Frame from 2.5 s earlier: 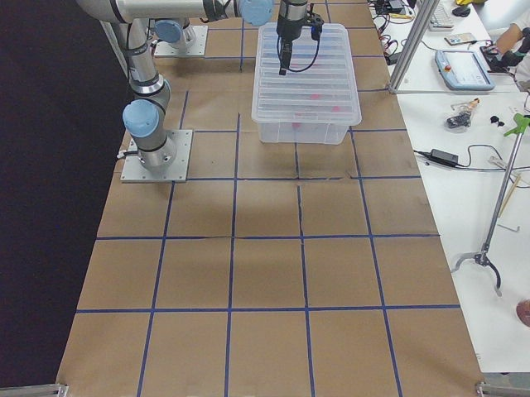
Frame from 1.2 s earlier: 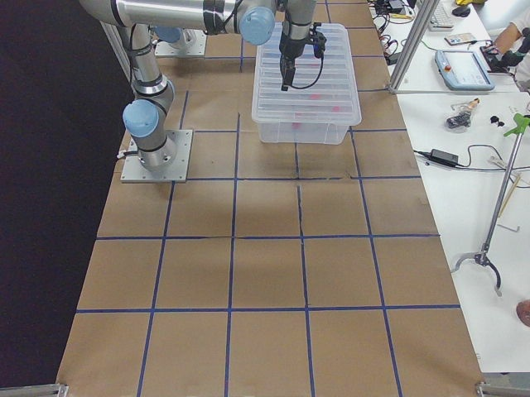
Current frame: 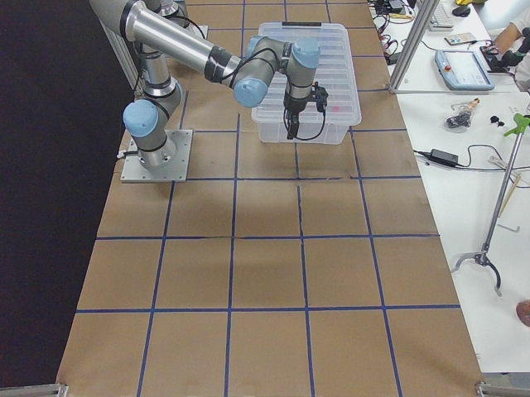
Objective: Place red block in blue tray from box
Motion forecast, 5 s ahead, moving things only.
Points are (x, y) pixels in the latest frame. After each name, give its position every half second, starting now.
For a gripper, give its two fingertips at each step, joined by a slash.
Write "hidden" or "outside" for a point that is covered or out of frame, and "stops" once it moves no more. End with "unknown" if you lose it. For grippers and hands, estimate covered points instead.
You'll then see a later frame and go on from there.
clear plastic box lid: (306, 72) (306, 79) (306, 86) (306, 93) (304, 101) (303, 107) (302, 110) (303, 113) stops
robot's left gripper: outside outside outside outside outside outside outside (287, 5)/(280, 14) (295, 16)/(278, 21) (300, 27)/(281, 27) (305, 43)/(287, 43)
robot's right gripper: (289, 119)/(290, 138) (289, 123)/(290, 142) (289, 133)/(291, 153) (290, 152)/(295, 172) (294, 155)/(300, 175) (291, 165)/(295, 187) (288, 173)/(289, 195) (286, 171)/(286, 193) (284, 146)/(282, 169) (287, 99)/(284, 118) (284, 63)/(281, 81)

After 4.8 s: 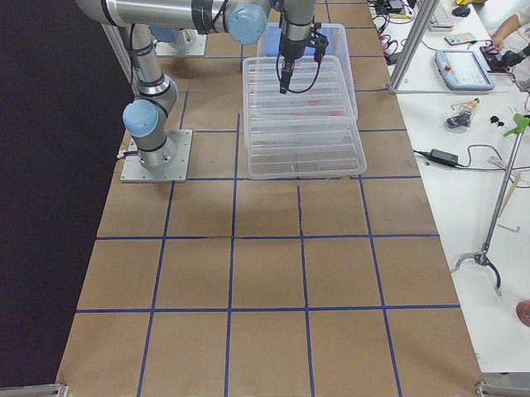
red block: hidden hidden hidden (296, 56) (300, 42) hidden hidden hidden hidden hidden hidden
robot's left gripper: (303, 34)/(284, 34) (305, 52)/(287, 51) (306, 63)/(289, 63) (301, 68)/(292, 67) (303, 46)/(296, 47) (303, 12)/(296, 13) (302, 9)/(296, 9) (300, 30)/(294, 29) (299, 39)/(292, 39) (303, 36)/(289, 36) (300, 13)/(283, 13)
robot's right gripper: (287, 77)/(283, 95) (282, 58)/(279, 75) (281, 57)/(278, 74) (282, 56)/(279, 73) (282, 57)/(279, 74) (282, 57)/(278, 74) (282, 60)/(280, 77) (285, 85)/(286, 105) (278, 134)/(280, 158) (272, 168)/(271, 193) (273, 183)/(272, 207)

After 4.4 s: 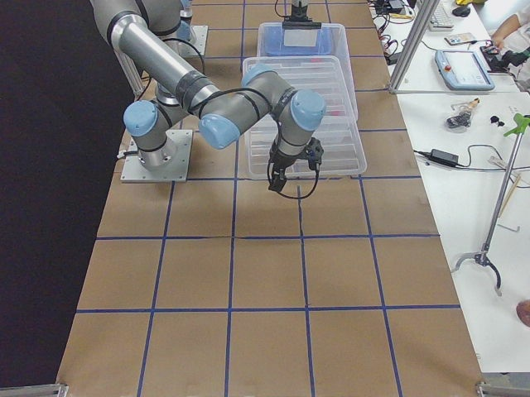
clear plastic box lid: (303, 116) (303, 116) (303, 116) (303, 114) (303, 110) (304, 104) (306, 98) (306, 94) (306, 86) (306, 78) (306, 72)
robot's left gripper: (302, 38)/(289, 38) (302, 17)/(285, 17) outside outside outside outside outside stops
robot's right gripper: (272, 165)/(272, 189) (273, 182)/(272, 205) (270, 185)/(267, 209) (266, 181)/(263, 204) (266, 176)/(263, 199) (271, 167)/(269, 190) (275, 158)/(274, 180) (278, 149)/(278, 171) (281, 139)/(282, 160) (283, 128)/(285, 148) (285, 124)/(287, 144)

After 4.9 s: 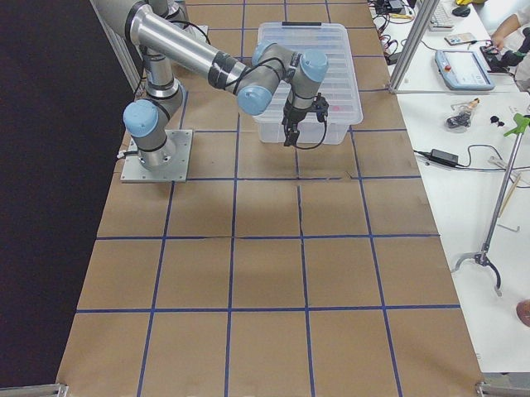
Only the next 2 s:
robot's right gripper: (285, 124)/(287, 144) (292, 117)/(295, 137) (294, 82)/(295, 101) (286, 55)/(285, 71) (282, 53)/(281, 69)

